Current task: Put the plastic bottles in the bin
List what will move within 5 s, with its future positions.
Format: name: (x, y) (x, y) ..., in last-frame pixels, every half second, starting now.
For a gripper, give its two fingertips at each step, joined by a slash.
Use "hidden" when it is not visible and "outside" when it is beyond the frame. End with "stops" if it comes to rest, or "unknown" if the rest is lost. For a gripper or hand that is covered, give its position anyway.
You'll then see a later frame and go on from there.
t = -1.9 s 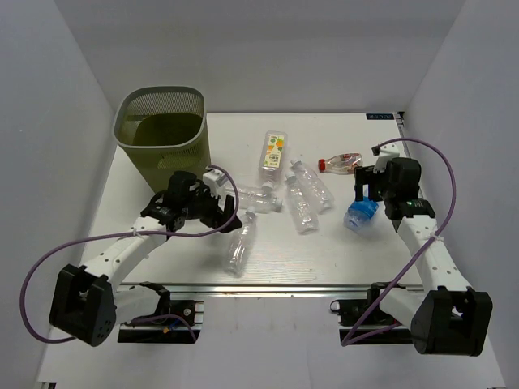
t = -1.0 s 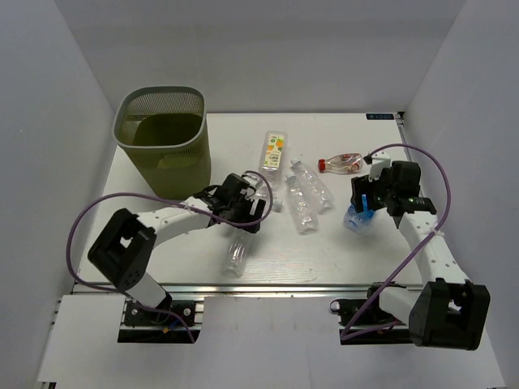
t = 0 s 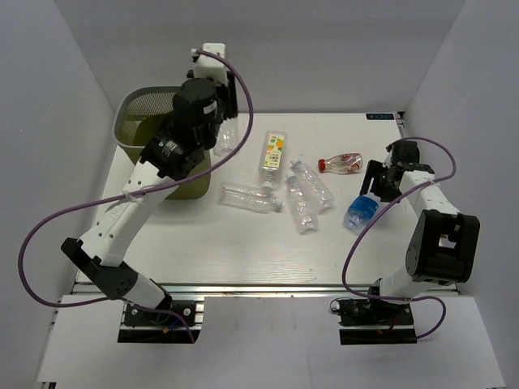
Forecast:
blue-label water bottle: (363, 208) (363, 208) (364, 204) (370, 187) (306, 90) (219, 77) (178, 106) (175, 155) stops
robot's left gripper: (213, 88)/(231, 89) (139, 68)/(156, 62) (150, 83)/(182, 81) (231, 166)/(251, 183) (237, 194)/(254, 213) (232, 211)/(253, 229) (237, 220)/(259, 234) (230, 221)/(256, 219) (248, 206)/(267, 187) (238, 208)/(252, 187) (235, 206)/(247, 188)
robot's right gripper: (361, 194)/(381, 200) (364, 202)/(385, 209) (359, 198)/(379, 206) (361, 191)/(369, 193) (295, 96)/(300, 90) (204, 85)/(207, 78) (158, 102)/(166, 87) (179, 83)/(198, 62) (333, 117)/(342, 113) (337, 173)/(346, 169) (331, 182)/(346, 174)

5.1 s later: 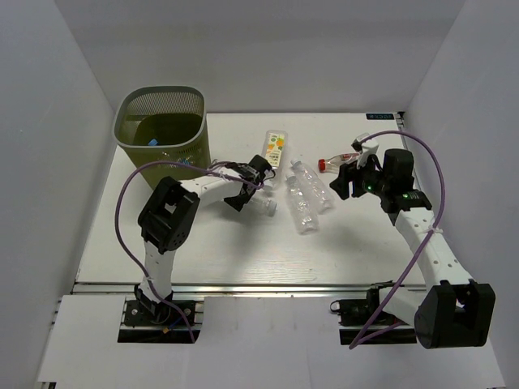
clear plastic bottle: (246, 199) (259, 201) hidden (141, 70) hidden hidden hidden hidden hidden hidden hidden
clear plastic bottle: (313, 185) (313, 185) (313, 185) (313, 185) (313, 183) (310, 174) (281, 97) (189, 76) (183, 125) (186, 140) (187, 142)
robot's left gripper: (236, 204)/(246, 190) (255, 180)/(270, 175) (207, 83)/(226, 76) (130, 95)/(155, 80) (182, 86)/(214, 90) (243, 187)/(265, 198) (239, 230)/(260, 239) (244, 232)/(265, 242) (257, 238)/(279, 248) (271, 223)/(294, 228) (301, 201)/(326, 201)
robot's right gripper: (330, 184)/(346, 176) (332, 187)/(348, 181) (329, 186)/(344, 181) (325, 184)/(339, 178) (310, 184)/(325, 179) (314, 185)/(319, 182) (276, 109)/(283, 98) (185, 96)/(191, 82) (160, 110)/(173, 84) (256, 48)/(256, 48) (354, 152)/(375, 150)

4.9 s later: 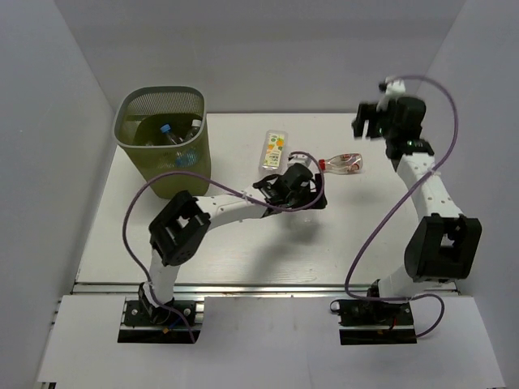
clear plastic bottle: (301, 203) (321, 189) stops
juice bottle with fruit label: (272, 160) (272, 160) (272, 160) (272, 160) (272, 160) (272, 160) (278, 143) (211, 38) (154, 64) hidden hidden
robot's left gripper: (299, 203)/(324, 203) (289, 212)/(315, 214) (270, 181)/(298, 184) (243, 180)/(269, 184) (256, 180)/(280, 186) (261, 186)/(280, 190) (266, 179)/(278, 182) (233, 86)/(250, 84) (165, 128)/(181, 122) (154, 131)/(183, 119) (223, 150)/(246, 156)
robot's right gripper: (352, 124)/(374, 121) (361, 157)/(381, 156) (344, 177)/(357, 168) (342, 179)/(354, 170) (342, 181)/(353, 172) (341, 183)/(352, 175) (339, 189)/(350, 180) (335, 195)/(344, 177) (333, 191)/(342, 174) (326, 184)/(334, 165) (323, 194)/(316, 170)

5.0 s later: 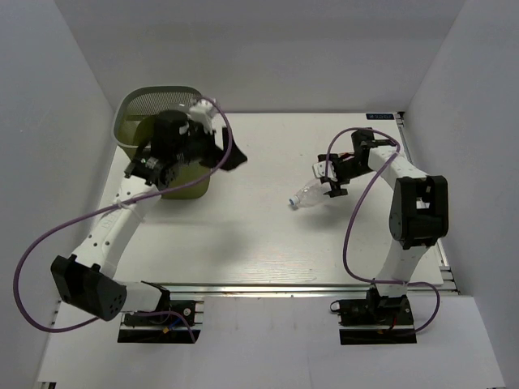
clear plastic bottle: (317, 190) (308, 186) (274, 159) (200, 100) (168, 115) (143, 123) (148, 132) stops
small red-capped bottle: (341, 162) (341, 159) (341, 159) (341, 159) (341, 159) (341, 159) (341, 159) (341, 159) (341, 159) (321, 146) (247, 91)
robot's left gripper: (224, 150)/(246, 156) (217, 184)/(238, 190) (209, 227)/(230, 230) (210, 238)/(231, 239) (212, 236)/(232, 237) (229, 221)/(247, 223) (238, 219)/(256, 223) (240, 224)/(259, 227) (240, 230)/(261, 232) (244, 230)/(265, 233) (235, 241)/(256, 244)
robot's right gripper: (323, 194)/(316, 170) (316, 195)/(306, 180) (282, 150)/(280, 137) (180, 88)/(184, 69) (157, 118)/(167, 88) (329, 58)/(329, 58) (337, 155)/(345, 136) (327, 164)/(329, 144) (321, 170)/(323, 152) (317, 169)/(317, 159) (226, 78)/(228, 60)

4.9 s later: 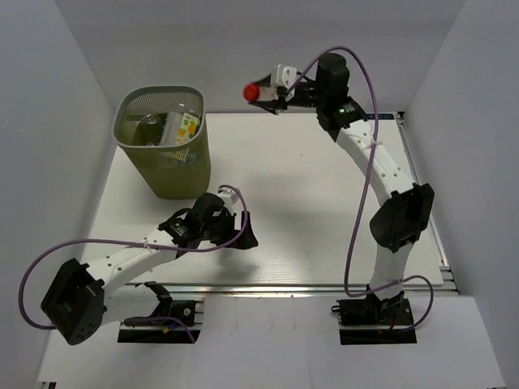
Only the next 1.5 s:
small red-capped bottle: (263, 93) (200, 90) (179, 125) (165, 148)
robot's right gripper: (248, 102)/(250, 86) (173, 98)/(177, 82) (153, 122)/(162, 91) (203, 77)/(222, 52)

